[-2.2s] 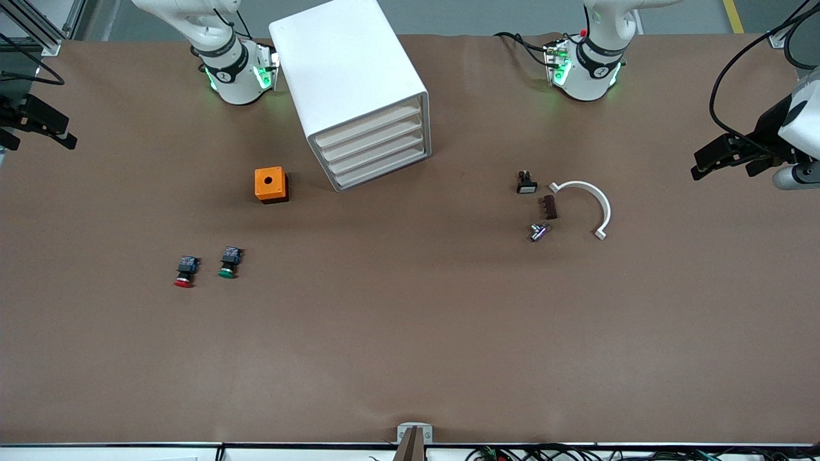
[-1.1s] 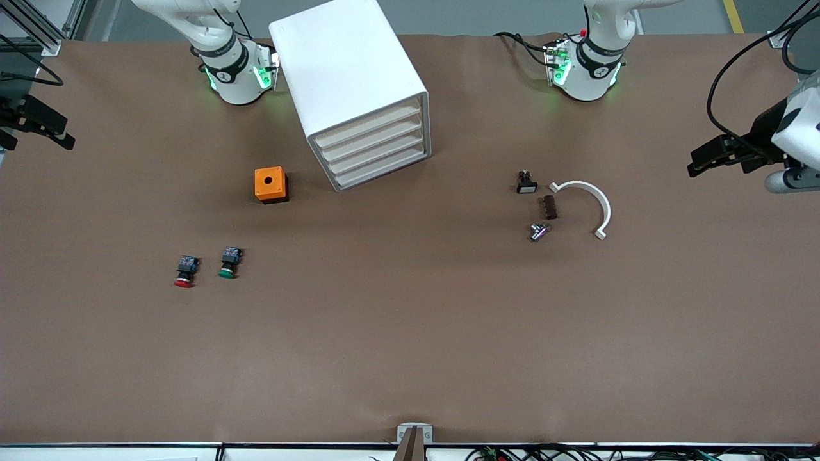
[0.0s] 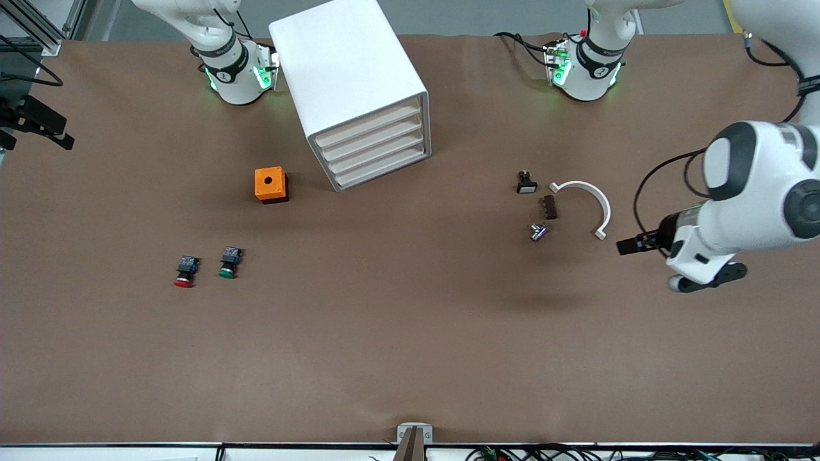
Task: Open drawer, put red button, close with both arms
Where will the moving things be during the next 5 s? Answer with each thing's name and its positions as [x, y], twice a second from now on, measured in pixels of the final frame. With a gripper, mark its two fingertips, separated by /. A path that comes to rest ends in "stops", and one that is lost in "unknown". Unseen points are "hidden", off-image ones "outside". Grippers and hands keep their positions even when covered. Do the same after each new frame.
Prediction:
robot's left gripper: [620, 248]/[658, 237] [554, 255]/[581, 229] [494, 245]/[510, 210] [459, 223]/[466, 187] [440, 198]/[443, 165] [424, 183]/[426, 155] [409, 162]/[411, 147] [401, 144]/[402, 130] [398, 129]/[398, 116] [398, 121]/[398, 119] [401, 130]/[401, 127]

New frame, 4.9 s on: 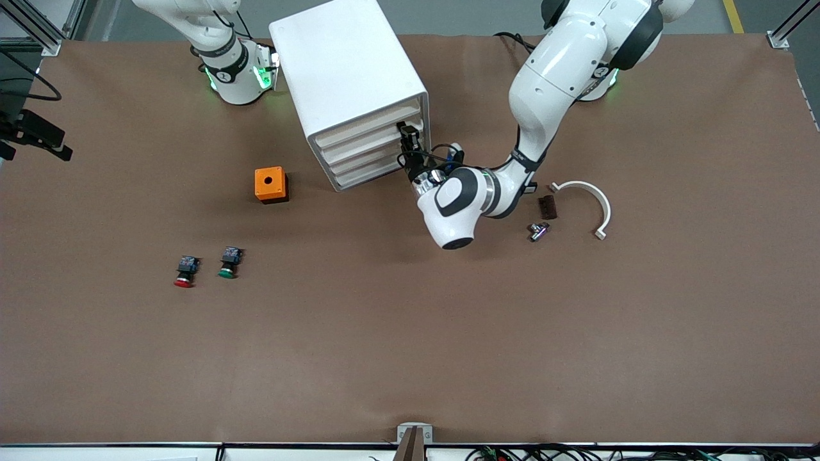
red push button: [186, 271] [186, 271] [186, 271] [186, 271] [186, 271] [186, 271] [186, 271] [186, 271] [186, 270] [185, 258] [205, 228]
white cabinet drawer: [357, 105] [369, 129] [379, 153] [386, 167] stops
robot's left gripper: [399, 124]/[399, 122] [411, 151]/[411, 148] [421, 173]/[421, 169] [429, 188]/[429, 179] [431, 206]/[433, 180] [439, 225]/[446, 194] [462, 247]/[478, 213] [499, 263]/[521, 232] [532, 274]/[564, 251] [548, 282]/[581, 262] [550, 287]/[582, 267]
robot's right gripper: [15, 155]/[68, 156] [19, 178]/[71, 179] [46, 201]/[93, 202] [97, 239]/[139, 239] [143, 251]/[178, 254] [166, 257]/[198, 262] [171, 258]/[202, 264] [178, 261]/[199, 266] [183, 262]/[196, 265] [170, 253]/[185, 257] [209, 208]/[224, 215]

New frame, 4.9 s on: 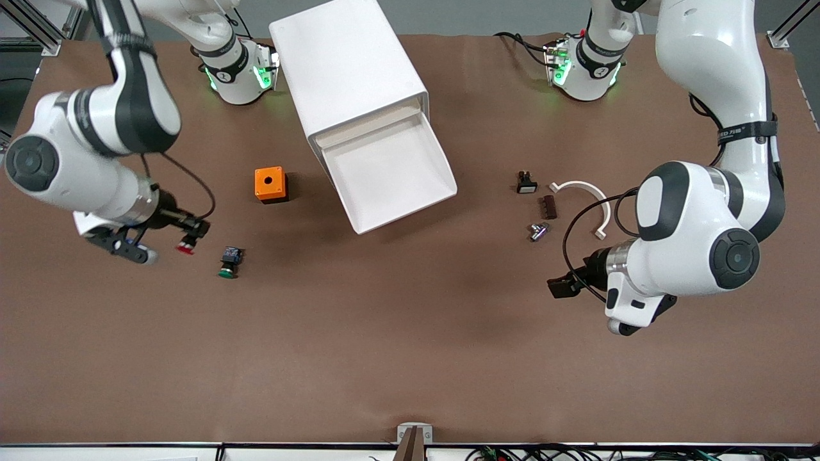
red push button: [191, 238] [247, 199] [323, 168] [373, 164] [390, 168] [395, 169] [395, 171] [396, 173] [393, 169] [387, 158] [381, 147]
white cabinet drawer: [387, 169] [387, 169] [387, 169] [387, 169] [387, 169] [387, 169] [387, 169] [387, 169] [384, 164] [379, 153] [374, 143]
robot's left gripper: [551, 285]/[584, 264] [540, 289]/[572, 269] [515, 284]/[547, 263] [498, 283]/[529, 261] [468, 265]/[499, 245] [444, 248]/[476, 231] [435, 240]/[467, 224] [427, 230]/[459, 215] [416, 219]/[448, 205] [406, 209]/[439, 197] [393, 195]/[425, 183]
robot's right gripper: [191, 221]/[207, 227] [251, 181]/[266, 190] [326, 153]/[340, 162] [374, 150]/[388, 158] [390, 156]/[403, 164] [396, 156]/[408, 164] [394, 157]/[411, 169] [370, 152]/[407, 166] [300, 181]/[345, 184] [165, 203]/[214, 199] [88, 200]/[137, 197]

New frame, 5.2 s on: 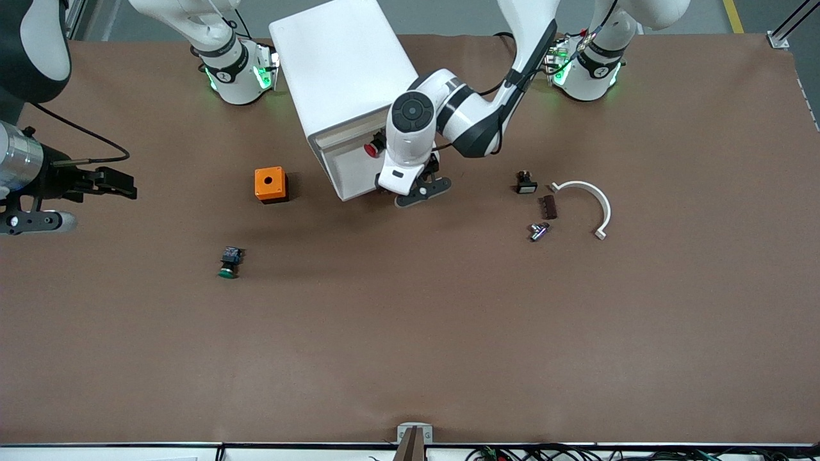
white cabinet drawer: [373, 140] [364, 119] [356, 102] stops
robot's left gripper: [389, 190]/[421, 177] [375, 170]/[406, 159] [369, 164]/[400, 151] [366, 160]/[395, 146] [364, 159]/[394, 144] [375, 188]/[403, 169] [410, 223]/[440, 204] [461, 221]/[494, 209] [544, 214]/[580, 208] [610, 208]/[646, 204] [635, 205]/[672, 201]
robot's right gripper: [84, 197]/[133, 194] [72, 190]/[121, 189] [62, 188]/[111, 187] [33, 170]/[86, 171] [18, 162]/[73, 163] [5, 147]/[62, 147] [9, 142]/[65, 143] [5, 138]/[61, 138] [5, 136]/[60, 136] [18, 136]/[71, 133] [15, 135]/[68, 133]

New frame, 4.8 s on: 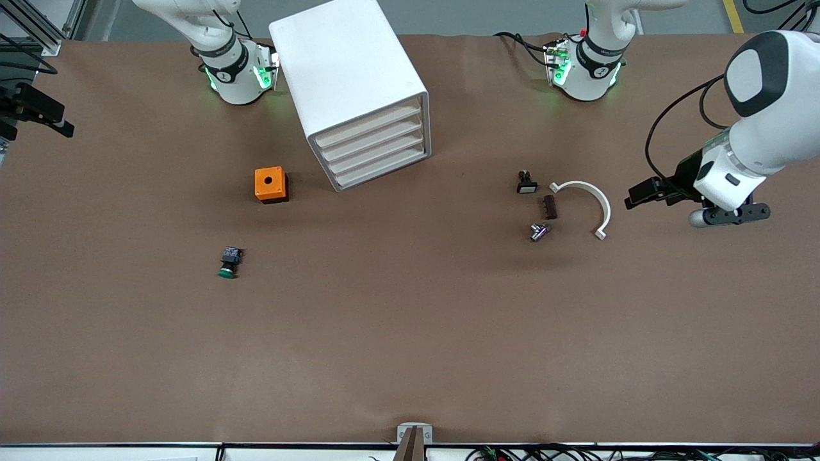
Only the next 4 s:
robot's left gripper: [628, 206]/[665, 202] [644, 207]/[681, 202] [660, 209]/[697, 204] [686, 206]/[727, 201] [702, 198]/[746, 194] [720, 179]/[772, 176] [726, 179]/[779, 175] [723, 173]/[776, 168] [723, 173]/[775, 169]

